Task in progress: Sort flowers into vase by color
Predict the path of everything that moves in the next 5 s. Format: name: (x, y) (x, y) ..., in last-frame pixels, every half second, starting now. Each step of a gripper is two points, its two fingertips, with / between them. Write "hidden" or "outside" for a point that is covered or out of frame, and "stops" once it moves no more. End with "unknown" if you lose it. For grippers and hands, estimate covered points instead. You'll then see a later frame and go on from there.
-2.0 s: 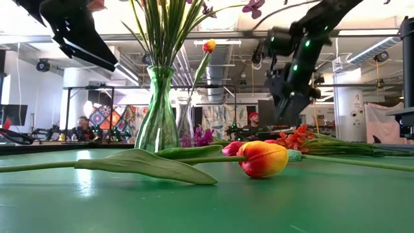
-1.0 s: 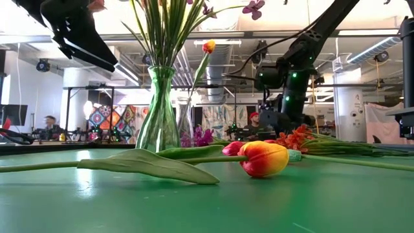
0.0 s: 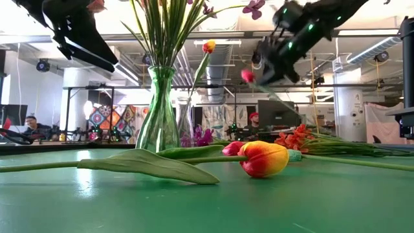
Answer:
red tulip: (268, 93) (249, 47) (237, 23) (226, 24) (215, 31) (209, 38) (206, 43) (204, 50) (203, 57) (202, 64) (203, 66)
robot's left gripper: (114, 69)/(116, 63) (114, 70)/(116, 63) (117, 64)/(123, 58) stops
robot's right gripper: (256, 84)/(256, 84) (241, 32)/(241, 32) (237, 8)/(237, 8) (236, 0)/(236, 0) (224, 4)/(224, 4) (216, 14)/(216, 14) (212, 20)/(212, 20) (209, 27)/(209, 27) (205, 32)/(206, 35) (201, 41)/(204, 50) (210, 47)/(215, 57)

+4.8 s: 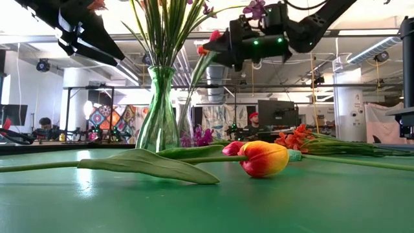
orange flower bunch: (325, 144) (325, 144) (325, 144) (325, 144) (325, 144) (325, 144) (325, 144) (323, 144) (318, 139) (295, 80) (289, 46)
robot's left gripper: (117, 64)/(123, 58) (117, 63)/(124, 58) (117, 57)/(118, 43) (88, 62)/(82, 38) (51, 72)/(32, 43) (24, 68)/outside (10, 64)/outside (15, 64)/outside (20, 64)/outside (32, 64)/(1, 32) (41, 64)/(15, 35)
robot's right gripper: (205, 46)/(209, 57) (219, 41)/(225, 52) (246, 38)/(252, 54) (280, 42)/(286, 64) (325, 51)/(334, 72) (351, 110)/(361, 113) (339, 137)/(350, 132) (339, 158)/(347, 153) (338, 149)/(338, 148) (296, 87)/(296, 87) (284, 1)/(284, 2)

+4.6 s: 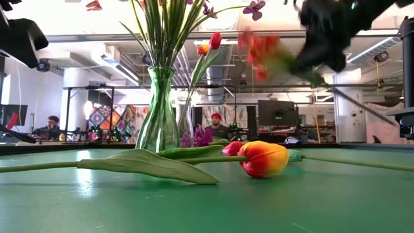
orange flower bunch: (290, 65) (289, 41) (288, 16) (271, 1) (237, 2) (209, 3) (186, 1) (175, 2) (169, 3) (165, 4) (165, 6)
robot's left gripper: (34, 64)/(4, 33) (42, 64)/(17, 35) (45, 63)/(21, 35) (48, 63)/(26, 35) (51, 62)/(30, 35) (52, 62)/(31, 36) stops
robot's right gripper: (290, 67)/(290, 68) outside outside outside outside outside outside outside outside outside outside

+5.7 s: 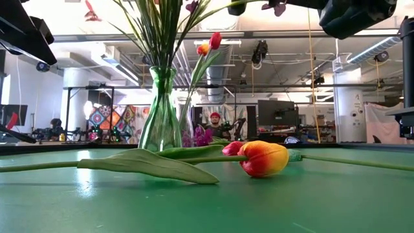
orange flower bunch: (166, 10) (166, 14) (166, 16) (166, 18) (166, 20) (167, 21) (167, 22) (166, 24) (166, 27) (166, 29) (167, 30)
robot's left gripper: (53, 61)/(34, 35) (53, 61)/(34, 35) (53, 61)/(34, 35) (53, 61)/(33, 35) (54, 67)/(34, 43) (52, 71)/(32, 49) stops
robot's right gripper: outside outside outside outside outside outside outside outside (170, 9)/(171, 10) (170, 17)/(171, 19) (167, 9)/(174, 19)

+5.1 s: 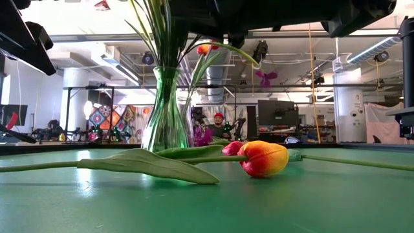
robot's left gripper: (52, 72)/(33, 49) (52, 72)/(33, 49) (51, 72)/(33, 50) (51, 73)/(33, 51) (51, 73)/(33, 51) (51, 74)/(34, 52) (53, 73)/(37, 51) (54, 73)/(38, 51) (52, 73)/(37, 51) (57, 69)/(36, 40) (65, 106)/(25, 79)
robot's right gripper: (166, 7)/(175, 18) outside/(177, 10) outside outside outside outside outside outside (278, 4)/(279, 20) (281, 17)/(282, 30) (281, 17)/(282, 29)

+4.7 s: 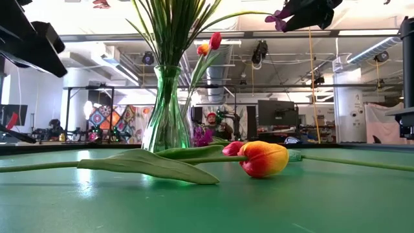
yellow-orange tulip: (171, 162) (171, 162) (171, 162) (171, 162) (168, 147) (168, 55) hidden hidden hidden hidden hidden
robot's left gripper: (64, 73)/(34, 41) (67, 135)/(23, 118) (98, 158)/(75, 160) (112, 157)/(104, 160) (101, 169)/(101, 169) (76, 56)/(76, 56) outside outside outside outside (170, 12)/(170, 12)
robot's right gripper: (281, 17)/(282, 29) (281, 17)/(283, 29) (281, 17)/(283, 29) (282, 16)/(283, 29) (282, 16)/(283, 29) (283, 21)/(284, 33) (283, 20)/(284, 33) (282, 19)/(283, 32) (279, 16)/(280, 28) (267, 4)/(269, 15) (261, 8)/(266, 18)

